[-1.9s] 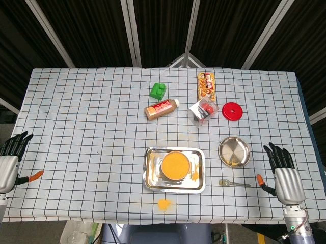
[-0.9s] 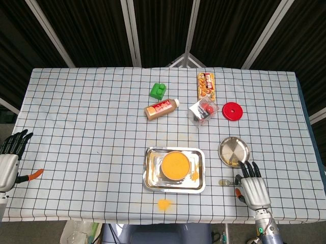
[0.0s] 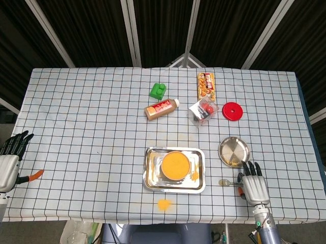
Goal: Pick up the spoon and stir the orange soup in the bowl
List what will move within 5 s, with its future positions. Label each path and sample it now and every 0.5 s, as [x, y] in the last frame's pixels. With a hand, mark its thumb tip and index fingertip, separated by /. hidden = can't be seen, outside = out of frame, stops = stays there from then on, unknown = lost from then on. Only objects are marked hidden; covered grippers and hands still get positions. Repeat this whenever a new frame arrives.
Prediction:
small clear spoon: [234, 184] [234, 184] [234, 184] [234, 184] [234, 184] [234, 184] [233, 184] [232, 179] [221, 170] [192, 167] [185, 164]
right robot hand: [239, 188]/[239, 181] [241, 186]/[241, 182] [241, 185]/[240, 180] [242, 185]/[241, 180] [243, 186]/[241, 181] [243, 186]/[242, 182] [243, 185]/[242, 182] [241, 182]/[241, 179] [230, 173]/[229, 169] [203, 169]/[201, 164] [195, 166]/[194, 162]

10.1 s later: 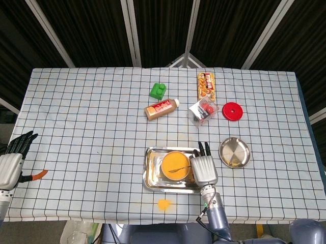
small clear spoon: [183, 168] [183, 162] [181, 164] [178, 163] [179, 161] [184, 164] [187, 168] [185, 164] stops
right robot hand: [193, 166]/[191, 161] [192, 164]/[189, 159] [189, 165]/[186, 160] [186, 165]/[183, 160] [183, 163]/[181, 158] [187, 165]/[185, 161] [189, 168]/[186, 165] [188, 164]/[186, 160] [189, 163]/[187, 159] stops

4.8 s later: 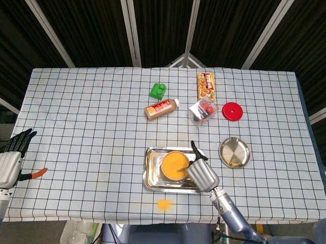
small clear spoon: [188, 167] [185, 163] [184, 159] [185, 158] [183, 163] [183, 161] [185, 159] [183, 164] [185, 165] [185, 168] [184, 170]
right robot hand: [191, 167]/[190, 163] [188, 163]/[187, 158] [187, 159]/[186, 154] [188, 158]/[187, 154] [186, 163]/[184, 159] [186, 161]/[185, 157] [188, 160]/[186, 155] [186, 164]/[185, 160] [188, 165]/[186, 161] [188, 168]/[187, 164] [187, 170]/[186, 166]

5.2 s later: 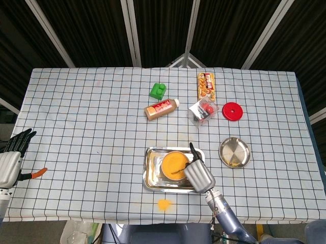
small clear spoon: [184, 169] [184, 163] [187, 164] [187, 163] [194, 160] [222, 150] [249, 153] [248, 161] [248, 161] [252, 161] [249, 160]
right robot hand: [187, 169]/[186, 165] [188, 162]/[187, 158] [191, 163]/[189, 159] [191, 163]/[189, 159] [199, 160]/[197, 156] [226, 152]/[224, 148] [254, 154]/[252, 150] [252, 161]/[251, 154] [253, 161]/[249, 139] [264, 162]/[262, 136] [261, 162]/[260, 136]

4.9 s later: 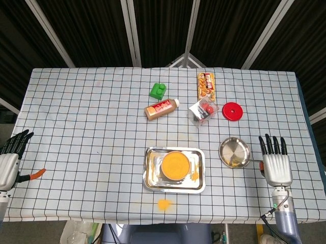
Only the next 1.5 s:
small clear spoon: [249, 160] [247, 160] [245, 159] [242, 159]
robot's right hand: [266, 148] [258, 147] [250, 147] [263, 148]

